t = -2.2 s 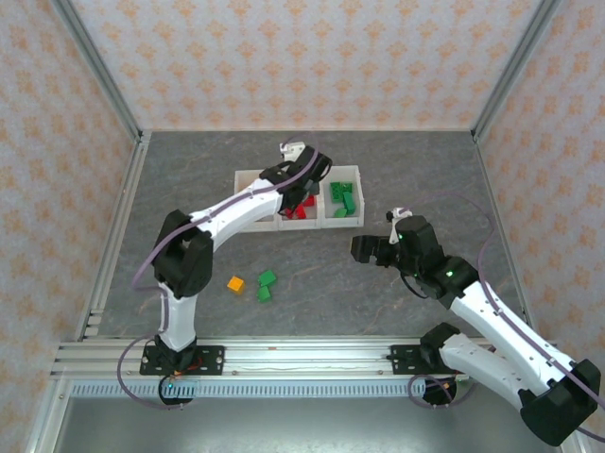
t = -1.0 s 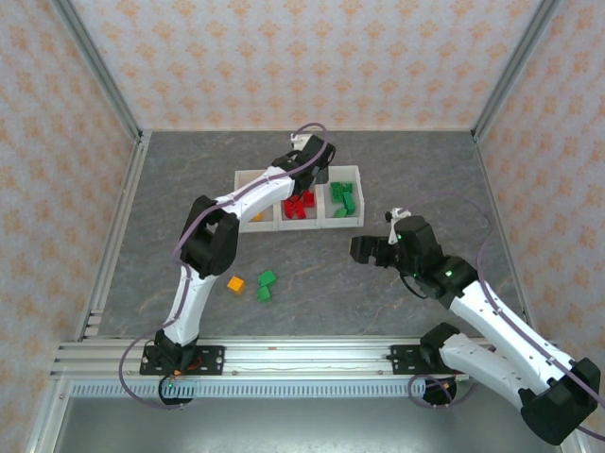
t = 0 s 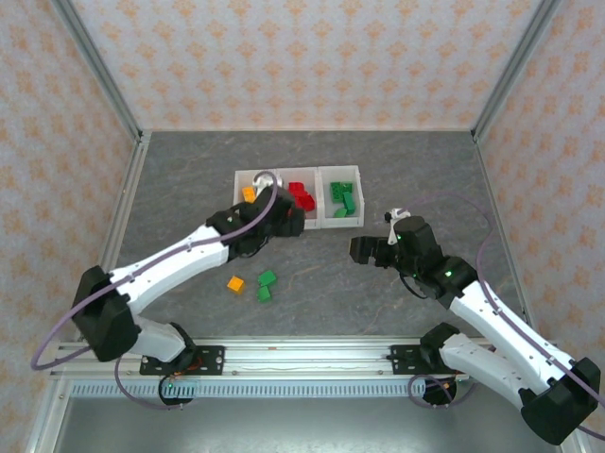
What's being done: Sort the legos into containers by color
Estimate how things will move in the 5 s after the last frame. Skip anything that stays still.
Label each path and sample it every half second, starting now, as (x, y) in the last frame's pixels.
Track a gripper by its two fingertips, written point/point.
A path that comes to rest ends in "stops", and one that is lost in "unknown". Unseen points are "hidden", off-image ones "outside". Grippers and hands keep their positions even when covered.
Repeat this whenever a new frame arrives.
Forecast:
robot's left gripper: (258, 211)/(295, 213) (256, 257)/(289, 270) (258, 267)/(287, 283) (250, 269)/(275, 280) (258, 272)/(276, 280) (265, 275)/(275, 279) (275, 230)/(285, 232) (327, 151)/(338, 151) (324, 158)/(345, 158) (305, 152)/(340, 152) (279, 198)/(314, 201)
robot's right gripper: (355, 243)/(387, 242) (356, 242)/(388, 242) (356, 243)/(388, 242) (356, 243)/(388, 243) (356, 243)/(388, 243) (356, 243)/(388, 243) (357, 243)/(389, 243) (368, 233)/(401, 235) stops

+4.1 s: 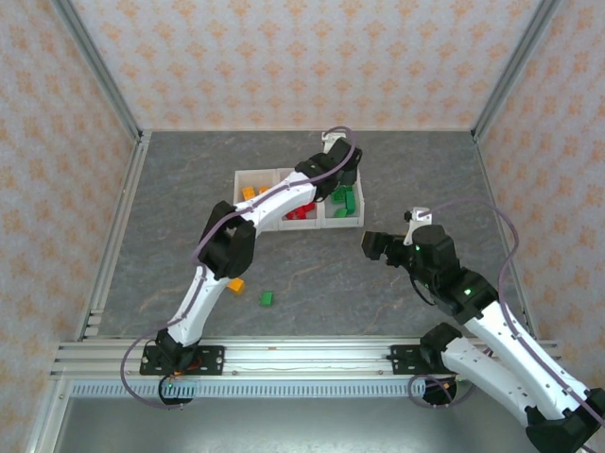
robot's left gripper: (321, 164)/(346, 165) (293, 155)/(329, 155) (275, 231)/(311, 235) (255, 277)/(287, 278) (244, 303)/(273, 303) (251, 301)/(277, 300) (255, 302)/(272, 302) (260, 297)/(271, 297) (288, 225)/(298, 224) (334, 172)/(343, 173) (338, 190)/(348, 193)

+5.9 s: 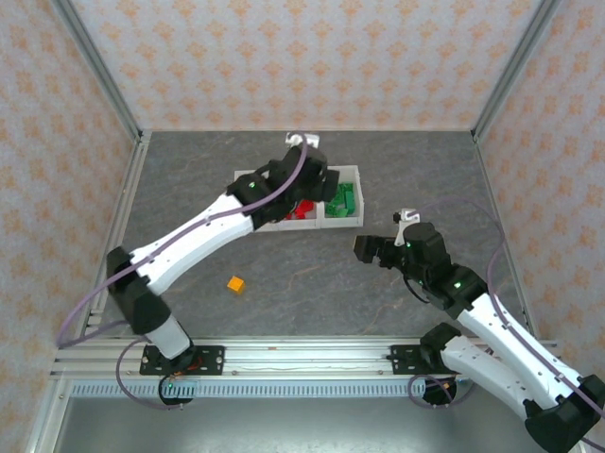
orange lego brick: (235, 284) (235, 284) (235, 284) hidden hidden hidden hidden (264, 197) stops
robot's left gripper: (288, 168)/(327, 174) (224, 248)/(262, 247) (212, 290)/(247, 282) (219, 288)/(250, 281) (232, 287)/(246, 284) (244, 252)/(256, 249) (254, 191)/(266, 189) (256, 180)/(266, 179) (251, 180)/(271, 177) (229, 152)/(264, 145) (174, 179)/(215, 176)
robot's right gripper: (360, 239)/(391, 239) (358, 240)/(389, 240) (356, 241)/(388, 240) (356, 241)/(387, 240) (356, 241)/(387, 240) (357, 241)/(388, 240) (357, 240)/(389, 240) (357, 241)/(388, 240) (357, 241)/(388, 240) (358, 240)/(390, 240) (388, 180)/(427, 187)

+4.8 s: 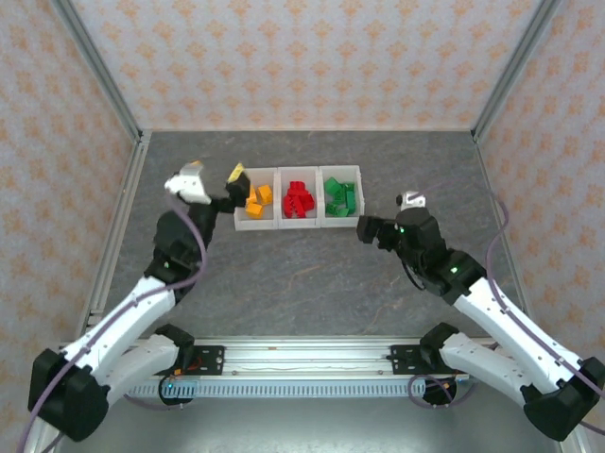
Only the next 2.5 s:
robot's left gripper: (201, 163)/(239, 165) (156, 192)/(198, 184) (156, 198)/(197, 189) (157, 210)/(194, 200) (162, 220)/(195, 210) (162, 217)/(196, 207)
robot's right gripper: (366, 218)/(401, 222) (458, 195)/(490, 217) (423, 213)/(454, 227) (411, 207)/(443, 216) stops

